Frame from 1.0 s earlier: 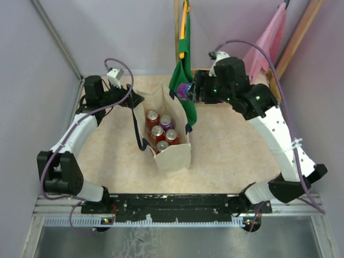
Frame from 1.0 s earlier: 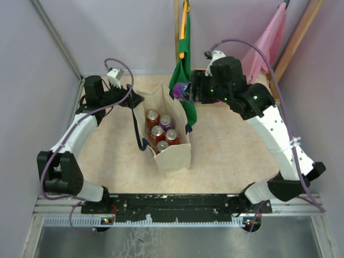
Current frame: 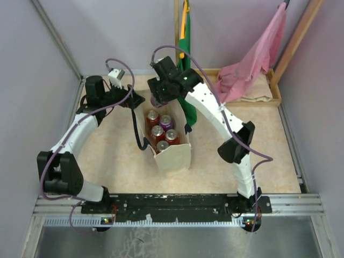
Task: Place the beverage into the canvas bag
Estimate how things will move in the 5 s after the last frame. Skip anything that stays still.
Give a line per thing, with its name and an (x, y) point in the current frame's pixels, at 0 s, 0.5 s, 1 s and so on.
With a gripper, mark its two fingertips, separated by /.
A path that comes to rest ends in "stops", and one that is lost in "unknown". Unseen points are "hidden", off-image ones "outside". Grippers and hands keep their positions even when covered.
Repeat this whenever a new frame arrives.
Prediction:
purple soda can: (159, 99) (163, 104) (166, 108) (167, 110) (168, 112) (170, 113) (170, 114) (168, 114) (168, 114) (166, 115) (162, 115)
robot's right gripper: (157, 102)/(170, 97) (161, 106)/(173, 101) (162, 109)/(174, 104) (162, 112)/(174, 106) (161, 112)/(175, 105) (160, 110)/(176, 102) (164, 103)/(173, 99) (168, 113)/(173, 111) (167, 111)/(169, 110) (160, 109)/(162, 108) (155, 111)/(157, 110)

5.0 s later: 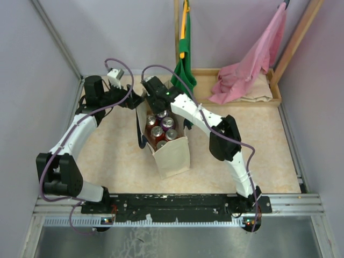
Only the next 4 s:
robot's right gripper: (156, 111)/(157, 110) (153, 110)/(157, 108) (160, 110)/(161, 109) (158, 107)/(159, 107) (157, 106)/(158, 106) (156, 104)/(157, 103) (158, 104)/(159, 103) (163, 105)/(165, 104) (159, 103)/(166, 100)

